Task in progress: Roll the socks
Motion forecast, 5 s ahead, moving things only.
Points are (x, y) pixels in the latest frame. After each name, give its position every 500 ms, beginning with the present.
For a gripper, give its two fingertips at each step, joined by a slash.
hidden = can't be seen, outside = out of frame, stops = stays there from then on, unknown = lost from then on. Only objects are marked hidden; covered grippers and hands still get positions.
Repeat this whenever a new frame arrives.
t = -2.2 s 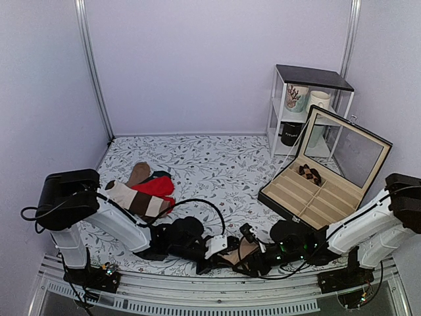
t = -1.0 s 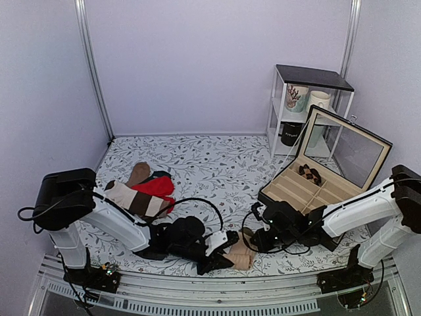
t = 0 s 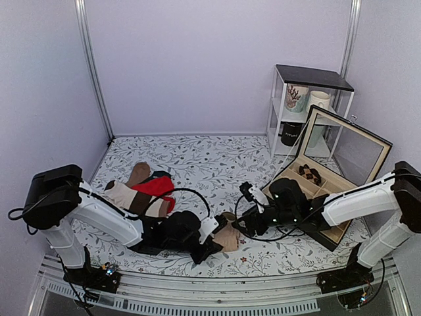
tan sock roll: (226, 235) (226, 235) (224, 235) (223, 236) (222, 242) (224, 245) (225, 245) (226, 245) (232, 245) (237, 244) (239, 243)
robot's left gripper: (217, 247)/(218, 249) (216, 247)/(218, 249) (216, 247)/(218, 249) (214, 244)/(217, 249) (201, 227)/(207, 245) (213, 240)/(215, 259) (216, 248)/(218, 268) (218, 247)/(220, 262) (222, 253)/(223, 255) (228, 251)/(228, 254) (228, 251)/(229, 254)
robot's right gripper: (233, 224)/(242, 216) (229, 239)/(232, 226) (224, 247)/(228, 235) (225, 244)/(226, 241) (224, 250)/(225, 248) (227, 253)/(228, 252) (227, 253)/(228, 252) (227, 253)/(228, 252) (230, 252)/(231, 251) (241, 247)/(246, 240) (250, 242)/(260, 236)

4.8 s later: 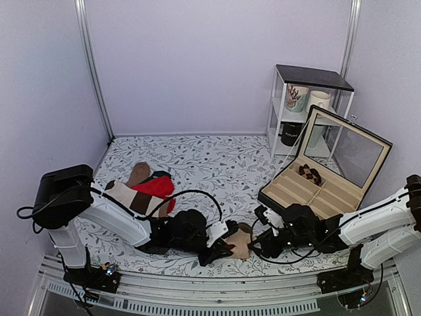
tan sock roll: (239, 243) (237, 242) (230, 239) (230, 239) (235, 241) (236, 241) (236, 241) (236, 241) (239, 240) stops
robot's left gripper: (228, 251)/(229, 254) (229, 250)/(230, 252) (221, 241)/(222, 244) (223, 247)/(223, 250) (227, 248)/(227, 250) (226, 247)/(227, 249) (227, 248)/(228, 250) (227, 247)/(228, 249) stops
robot's right gripper: (249, 245)/(256, 239) (243, 235)/(246, 234) (235, 230)/(235, 230) (231, 235)/(231, 234) (234, 236)/(241, 230) (243, 244)/(247, 231) (239, 251)/(243, 237) (236, 252)/(238, 245) (239, 250)/(245, 236) (235, 254)/(239, 239) (238, 244)/(243, 230)

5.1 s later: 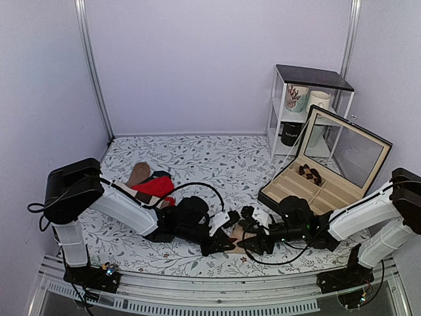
tan sock roll: (239, 240) (239, 240) (236, 240) (237, 243) (241, 246) (241, 247) (242, 247) (243, 248) (245, 249) (246, 248) (251, 248)
robot's left gripper: (230, 246)/(230, 248) (229, 246)/(230, 248) (221, 237)/(226, 249) (204, 207)/(218, 233) (219, 225)/(223, 252) (227, 234)/(228, 259) (236, 239)/(235, 259) (238, 245)/(237, 259) (239, 248)/(239, 258) (239, 249)/(239, 258) (240, 250)/(242, 257)
robot's right gripper: (238, 244)/(243, 230) (237, 249)/(241, 238) (236, 245)/(237, 242) (240, 250)/(241, 248) (244, 252)/(245, 251) (244, 252)/(245, 251) (244, 252)/(245, 251) (245, 253)/(246, 252) (245, 253)/(246, 252) (243, 251)/(246, 249) (252, 237)/(262, 232)

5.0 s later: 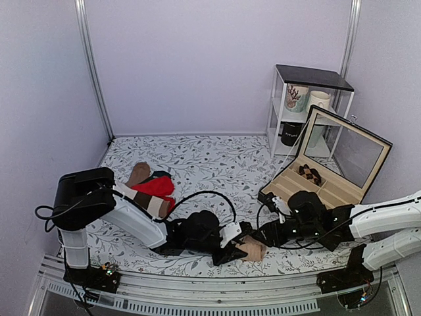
tan sock roll: (252, 248) (251, 249) (238, 248) (240, 247) (244, 245) (245, 242) (244, 241) (243, 241) (243, 241) (243, 241) (239, 241)
robot's left gripper: (240, 249)/(242, 257) (240, 249)/(242, 256) (229, 248)/(232, 255) (234, 245)/(236, 252) (234, 247)/(236, 252) (234, 246)/(236, 251) (234, 246)/(236, 250) (235, 246)/(237, 250) (235, 246)/(237, 250) (234, 246)/(236, 250) (215, 231)/(222, 245)
robot's right gripper: (252, 236)/(262, 231) (254, 241)/(262, 238) (239, 235)/(240, 235) (235, 235)/(237, 235) (236, 234)/(241, 232) (244, 227)/(253, 218) (249, 244)/(253, 230) (247, 247)/(250, 235) (246, 246)/(250, 236) (245, 247)/(246, 243) (242, 246)/(244, 244)

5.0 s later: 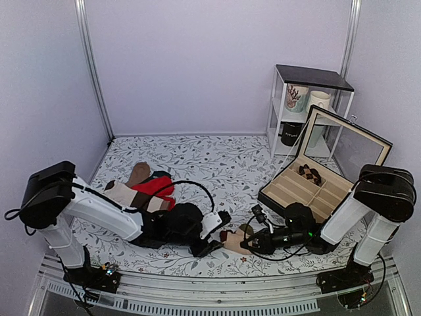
tan sock roll: (239, 241) (239, 241) (239, 241) (239, 241) (239, 241) (240, 241) (244, 240) (246, 239) (252, 245) stops
robot's left gripper: (215, 231)/(222, 245) (215, 231)/(221, 251) (227, 236)/(230, 257) (225, 233)/(229, 254) (231, 232)/(235, 252) (231, 233)/(236, 252) (236, 241)/(237, 244) (236, 242)/(236, 245) (241, 248)/(241, 250) stops
robot's right gripper: (242, 246)/(244, 244) (243, 247)/(245, 246) (243, 247)/(245, 246) (243, 247)/(245, 246) (243, 247)/(245, 246) (243, 247)/(245, 246) (245, 245)/(247, 245) (243, 242)/(248, 240) (251, 235)/(258, 224) (257, 238)/(266, 233) (256, 243)/(261, 241)

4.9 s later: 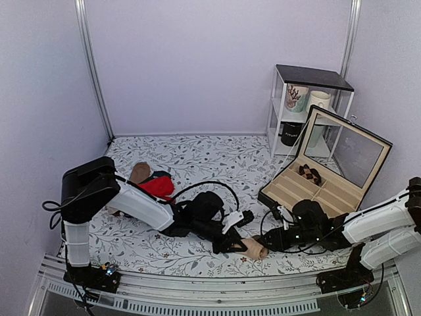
tan sock roll: (253, 248) (243, 246) (241, 245) (249, 243) (250, 243) (250, 242) (248, 242) (247, 241) (242, 248) stops
robot's left gripper: (241, 249)/(242, 252) (233, 248)/(234, 251) (229, 246)/(230, 249) (239, 246)/(240, 248) (240, 246)/(242, 249) (240, 246)/(242, 248) (240, 246)/(242, 249) (239, 243)/(240, 246) (233, 241)/(235, 246) (227, 234)/(231, 250) (211, 210)/(223, 241)
robot's right gripper: (258, 242)/(265, 240) (243, 237)/(243, 237) (229, 232)/(229, 231) (237, 228)/(245, 221) (252, 242)/(258, 229) (251, 247)/(258, 233) (250, 249)/(256, 238) (251, 245)/(254, 242) (247, 248)/(250, 246) (249, 252)/(251, 251) (248, 252)/(251, 251)

